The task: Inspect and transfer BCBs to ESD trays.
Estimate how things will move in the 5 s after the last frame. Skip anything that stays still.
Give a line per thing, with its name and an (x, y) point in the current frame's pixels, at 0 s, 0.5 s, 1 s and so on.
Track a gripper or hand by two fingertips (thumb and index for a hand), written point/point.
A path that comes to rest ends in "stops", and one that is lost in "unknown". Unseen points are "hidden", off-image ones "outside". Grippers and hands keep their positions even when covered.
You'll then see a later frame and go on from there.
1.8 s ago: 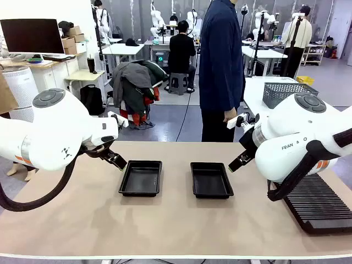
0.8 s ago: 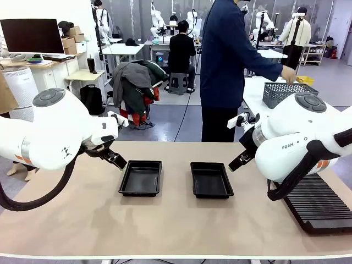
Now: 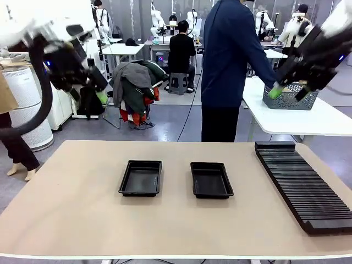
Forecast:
hand on the left: (288, 90)/(290, 94) (301, 87)/(302, 91) (294, 74)/(296, 78) (288, 62)/(290, 66) (281, 50)/(284, 53) (266, 64)/(267, 67) (269, 62)/(270, 65) (278, 57)/(279, 61) (281, 55)/(283, 59) (282, 60)/(283, 64) (283, 59)/(285, 64)
hand on the right: outside outside outside outside (273, 56)/(282, 52) (273, 56)/(285, 52) (273, 56)/(283, 54) (274, 56)/(280, 55) (273, 55)/(279, 54) (273, 58)/(279, 58) (269, 57)/(276, 57)
robot's left gripper: (104, 103)/(80, 101) (92, 66)/(65, 75) (88, 43)/(61, 60) (82, 41)/(55, 58) (83, 40)/(56, 58) (81, 37)/(54, 54) (80, 34)/(51, 50) stops
robot's right gripper: (294, 102)/(271, 99) (332, 75)/(310, 59) (351, 69)/(330, 48) outside/(333, 43) outside/(333, 43) outside/(336, 36) outside/(342, 27) outside/(346, 25) outside/(348, 27) stops

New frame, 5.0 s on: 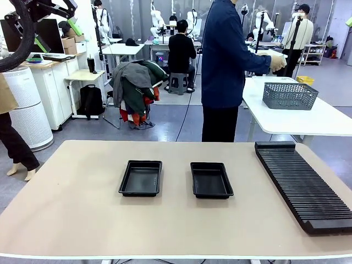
green circuit board: (278, 60) (282, 53) (281, 54) (271, 61) (261, 68) (274, 103) (295, 147) (291, 160) stops
hand on the left: (283, 59)/(285, 64) (282, 55)/(284, 58) (281, 56)/(281, 59) (265, 61)/(265, 69) (249, 66)/(249, 80) (225, 85)/(225, 97) (200, 109)/(203, 115) (200, 111)/(203, 117) (192, 118)/(195, 122) (202, 119)/(203, 123) (223, 116)/(223, 120)
hand on the right: (269, 57)/(276, 57) outside outside outside (261, 65)/(265, 67) (277, 95)/(281, 97) (298, 139)/(301, 141) (296, 153)/(299, 156) (296, 129)/(301, 132) (276, 113)/(282, 116) (244, 102)/(247, 105)

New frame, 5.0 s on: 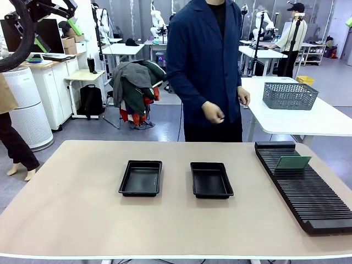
green circuit board: hidden hidden hidden hidden hidden hidden (292, 80) (288, 71) (283, 62) (289, 60) (290, 60)
hand on the left: (223, 116)/(223, 120) (262, 84)/(262, 89) (288, 74)/(288, 78) (289, 90)/(291, 94) (289, 91)/(291, 95) (292, 90)/(294, 94) (299, 75)/(299, 80) (294, 64)/(294, 69) (288, 53)/(289, 58) (267, 67)/(269, 71) (268, 68)/(270, 72)
hand on the right: (244, 102)/(247, 105) outside outside outside outside outside outside outside (278, 57)/(288, 53) (282, 62)/(294, 56) (282, 62)/(294, 56)
robot's right gripper: outside/(348, 27) outside/(343, 53) (329, 106)/(319, 109) (311, 130)/(311, 138) (305, 141)/(311, 153) (299, 149)/(309, 162) (296, 149)/(305, 163) (291, 153)/(301, 167) (291, 152)/(300, 167) (291, 153)/(300, 166) (292, 156)/(299, 167)

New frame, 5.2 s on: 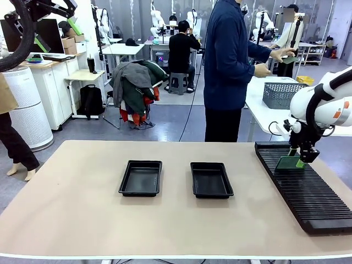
green circuit board: (293, 162) (293, 162) (293, 162) (292, 162) (292, 162) (293, 159) (302, 147) (317, 126) (322, 110) (314, 100) (308, 91)
green circuit board: (290, 59) (282, 64) (286, 58) (286, 59) (285, 61) (285, 64) (287, 62) (289, 55) (287, 55) (286, 54) (281, 56)
hand on the left: (268, 68)/(270, 73) (276, 64)/(276, 68) (285, 59)/(287, 62) (285, 60)/(286, 64) (285, 61)/(286, 66) (287, 63)/(287, 67) (289, 60)/(290, 66) (290, 54)/(290, 61) (287, 56)/(287, 61) (286, 53)/(287, 60) (280, 53)/(282, 61)
hand on the right: (282, 62)/(294, 56) (277, 61)/(286, 59) (277, 56)/(283, 55) (277, 57)/(283, 56) (277, 58)/(283, 57) (277, 58)/(283, 58) outside outside outside outside (267, 56)/(271, 56)
robot's right gripper: (291, 157)/(298, 166) (292, 159)/(297, 166) (293, 161)/(296, 164) (295, 163)/(295, 163) (294, 162)/(295, 163) (295, 162)/(295, 163) (302, 147)/(303, 148) (321, 125)/(321, 125) (325, 110)/(325, 110) (316, 97)/(316, 97) (308, 93)/(308, 93)

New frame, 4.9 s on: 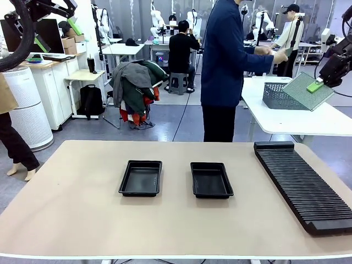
green circuit board: (308, 91) (307, 92) (303, 91) (272, 98) (312, 120) (321, 124) (321, 124) (306, 117) (270, 116) (219, 133) (178, 144)
green circuit board: (286, 53) (262, 68) (263, 95) (299, 136) (298, 164) (295, 163) (296, 165) stops
hand on the left: (284, 50)/(287, 58) (261, 65)/(262, 72) (220, 100)/(217, 108) (194, 109)/(195, 115) (191, 112)/(193, 116) (191, 112)/(193, 117) (191, 113)/(192, 118) (195, 116)/(196, 120) (210, 111)/(210, 116) (237, 94)/(237, 99) (263, 79)/(262, 84)
hand on the right: (269, 53)/(272, 53) (261, 65)/(264, 67) (267, 89)/(270, 91) (301, 129)/(305, 131) (300, 155)/(304, 158) (297, 149)/(301, 152) (292, 129)/(299, 131) (267, 116)/(273, 118) (244, 112)/(246, 114) outside outside
robot's right gripper: (308, 93)/(308, 92) (307, 93)/(307, 93) (303, 93)/(303, 92) (271, 96)/(271, 96) (317, 119)/(316, 119) (322, 124)/(321, 123) (322, 124)/(322, 123) (319, 119)/(318, 118) (265, 111)/(264, 110) (217, 129)/(216, 128) (173, 145)/(173, 144)

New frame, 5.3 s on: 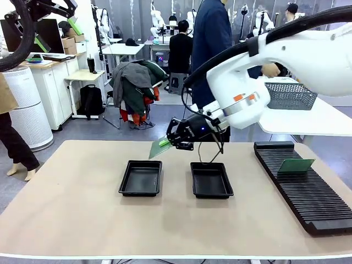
green circuit board: (161, 146) (144, 155) (140, 166) (141, 173) (141, 176) (141, 177) (141, 177) (142, 178) (142, 178) (143, 180) (144, 182)
hand on the left: (279, 71)/(277, 75) outside outside outside outside (279, 54)/(281, 57) outside outside outside outside outside
robot's right gripper: (159, 146)/(159, 145) (145, 153)/(144, 153) (141, 163)/(141, 162) (141, 171)/(141, 171) (141, 174)/(140, 174) (141, 175)/(141, 174) (141, 175)/(140, 174) (144, 177)/(139, 173) (148, 177)/(138, 172) (158, 172)/(143, 167) (168, 165)/(145, 160)

